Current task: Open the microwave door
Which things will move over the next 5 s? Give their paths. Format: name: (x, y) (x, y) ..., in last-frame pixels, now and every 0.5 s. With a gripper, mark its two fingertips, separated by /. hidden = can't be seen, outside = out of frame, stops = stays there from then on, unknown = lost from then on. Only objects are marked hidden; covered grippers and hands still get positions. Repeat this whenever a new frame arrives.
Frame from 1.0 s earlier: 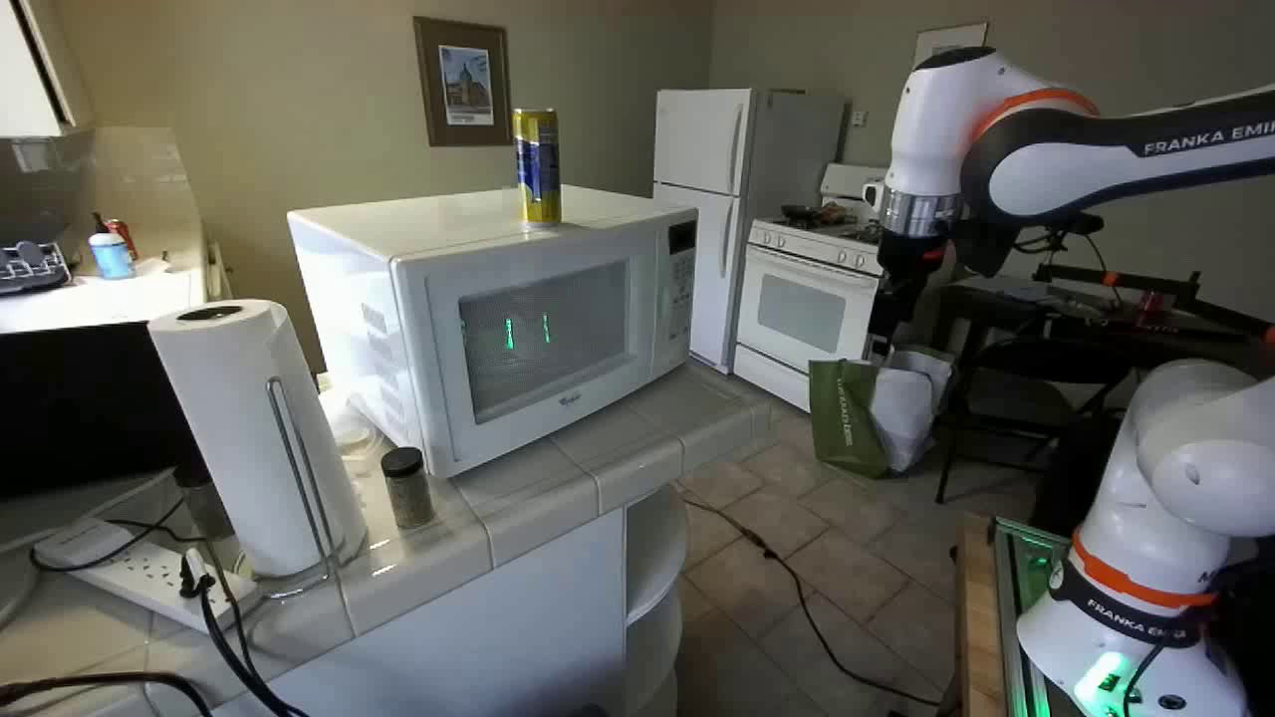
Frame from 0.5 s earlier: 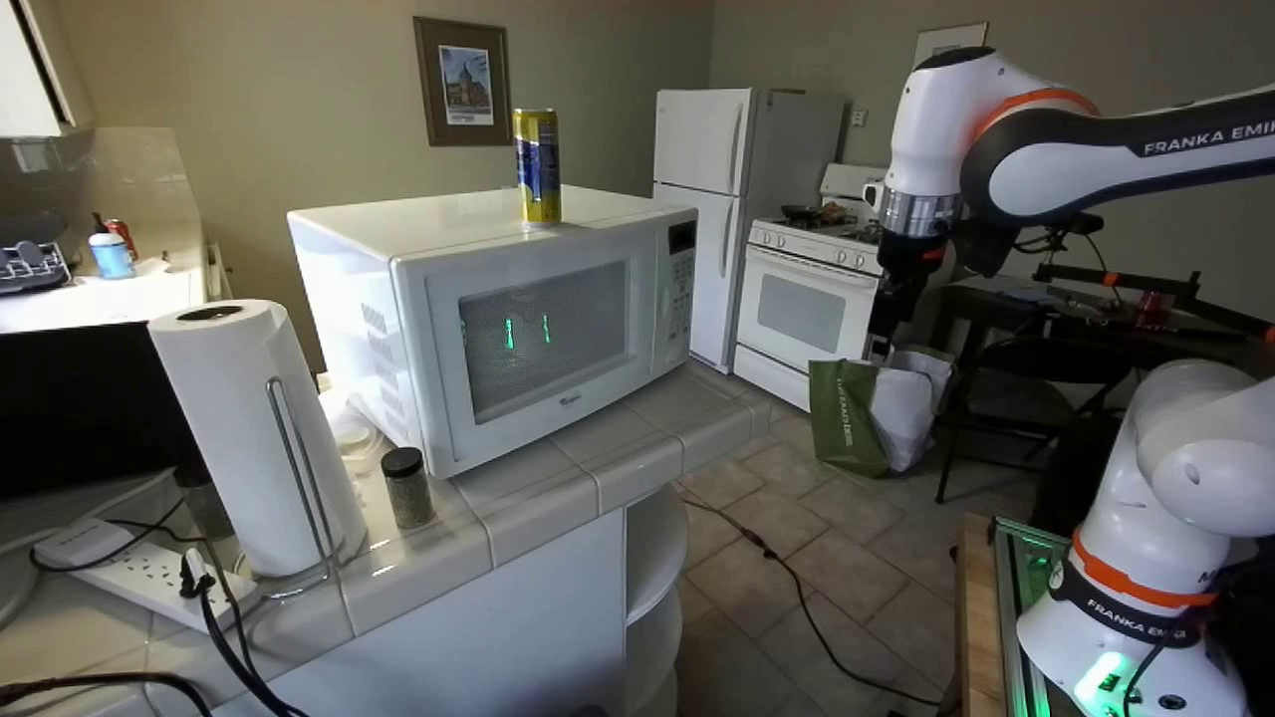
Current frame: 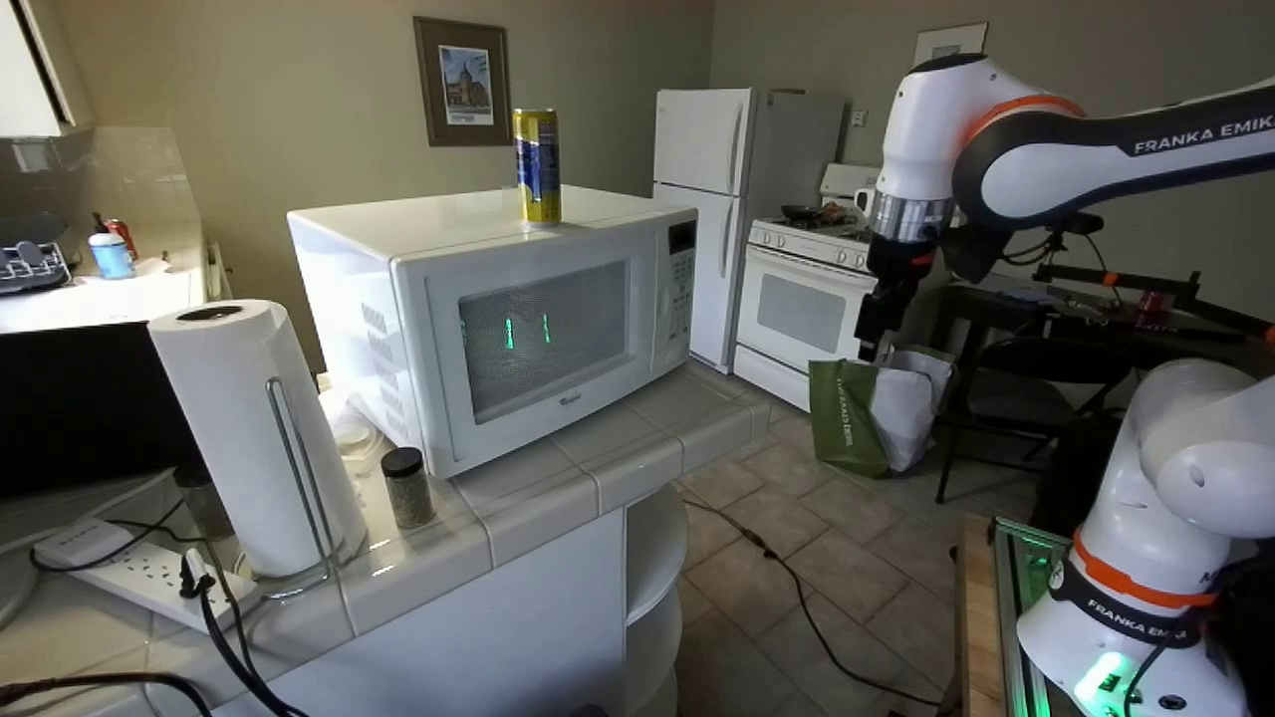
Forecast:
gripper: (887, 330)/(865, 359) (792, 371)/(773, 385) (726, 373)/(723, 374) (705, 360)/(704, 360) (694, 363)/(694, 363) (682, 362)/(682, 362) (679, 359)/(679, 359) (677, 358)/(677, 359) (675, 357)/(675, 358) (692, 379)/(692, 379) (744, 375)/(744, 376)

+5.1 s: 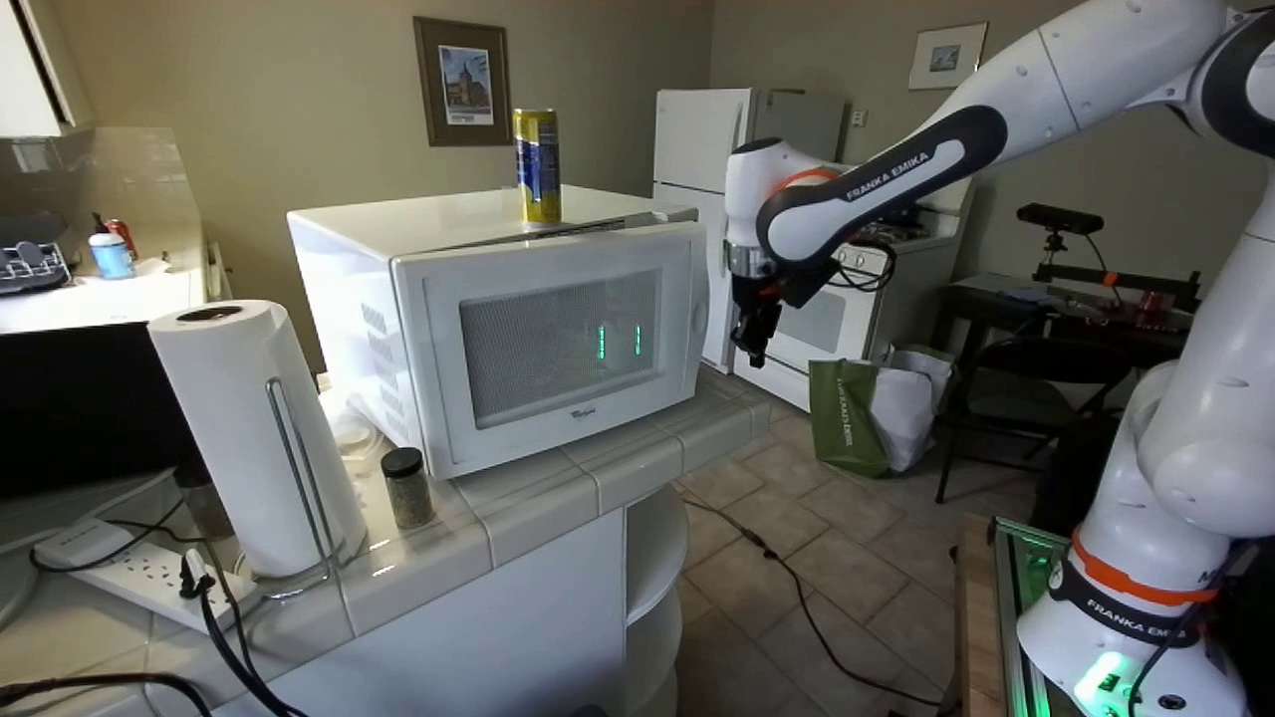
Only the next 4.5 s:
white microwave door: (556, 343) (558, 344) (558, 345) (558, 345) (558, 345) (559, 345) (563, 348) (577, 359) (590, 378) (591, 402)
gripper: (757, 364)/(757, 364) (764, 330)/(764, 330) (750, 318)/(749, 318) (715, 312)/(715, 312) (690, 298)/(690, 298) (686, 308)/(686, 308) (693, 317)/(693, 316) (749, 337)/(748, 336) (790, 327)/(790, 327) (794, 294)/(790, 292)

